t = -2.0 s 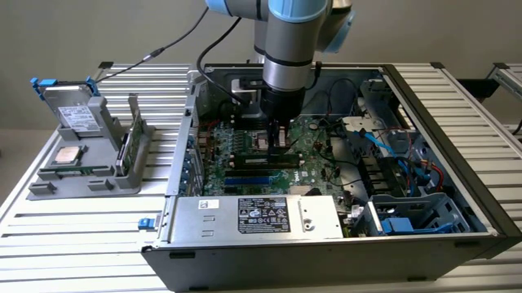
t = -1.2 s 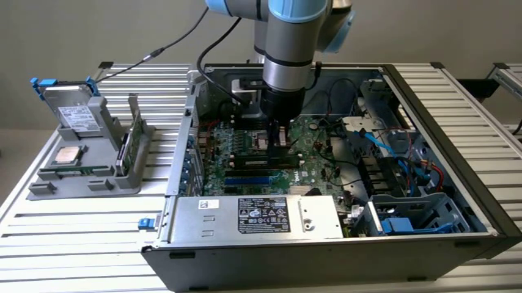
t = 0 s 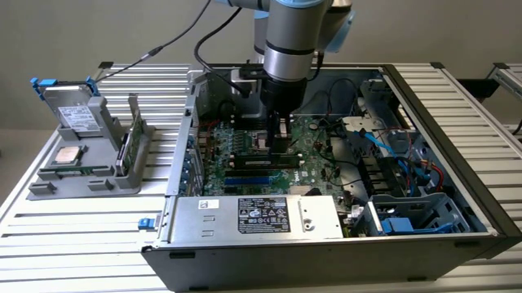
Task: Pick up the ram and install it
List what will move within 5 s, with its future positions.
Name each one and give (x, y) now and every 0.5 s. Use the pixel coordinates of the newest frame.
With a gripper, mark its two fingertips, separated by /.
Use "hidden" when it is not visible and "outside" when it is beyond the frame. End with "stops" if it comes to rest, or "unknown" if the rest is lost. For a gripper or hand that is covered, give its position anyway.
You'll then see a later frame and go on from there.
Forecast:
gripper: (271, 146)/(273, 158) (270, 143)/(272, 153) (271, 146)/(272, 150) (271, 148)/(271, 148) (271, 148)/(271, 148) (271, 148)/(271, 148) (276, 148)/(276, 149) (283, 150)/(283, 150) (283, 152)/(283, 152) (283, 155)/(283, 155) (282, 157)/(282, 157)

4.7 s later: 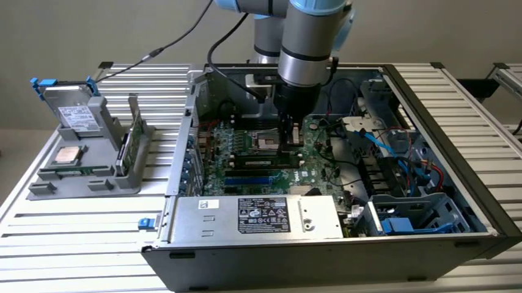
gripper: (282, 156)/(283, 156) (282, 157)/(282, 157) (282, 158)/(282, 158) (282, 157)/(282, 157) (281, 154)/(281, 154) (277, 154)/(277, 154) (271, 154)/(271, 154) (267, 154)/(267, 154) (262, 155)/(262, 155) (259, 155)/(259, 155) (258, 157)/(258, 157)

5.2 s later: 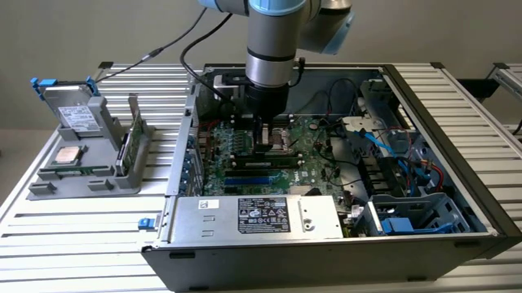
gripper: (258, 158)/(258, 158) (258, 157)/(258, 157) (258, 154)/(258, 154) (260, 153)/(260, 153) (264, 153)/(264, 153) (269, 152)/(269, 152) stops

